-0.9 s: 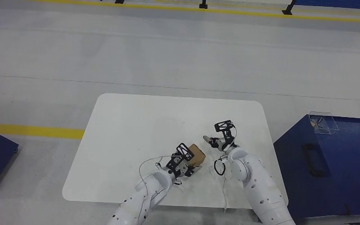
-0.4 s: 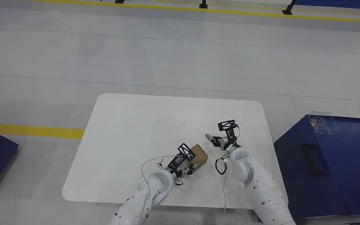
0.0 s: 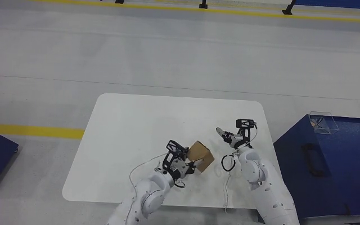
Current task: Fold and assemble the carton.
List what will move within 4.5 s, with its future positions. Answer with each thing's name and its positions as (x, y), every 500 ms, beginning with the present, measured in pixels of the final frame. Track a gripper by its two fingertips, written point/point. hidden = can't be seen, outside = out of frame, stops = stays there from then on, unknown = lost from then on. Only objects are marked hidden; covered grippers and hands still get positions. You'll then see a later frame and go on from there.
small brown cardboard carton: (200, 156) (201, 164) (194, 163) (190, 162) stops
robot's left gripper: (190, 150)/(203, 159) (190, 160)/(199, 162) (169, 156)/(189, 157) (181, 147)/(200, 159) (198, 156)/(198, 156) (196, 159)/(197, 159) (196, 158)/(196, 158) (195, 154)/(196, 154) (188, 151)/(199, 158) (176, 149)/(207, 167)

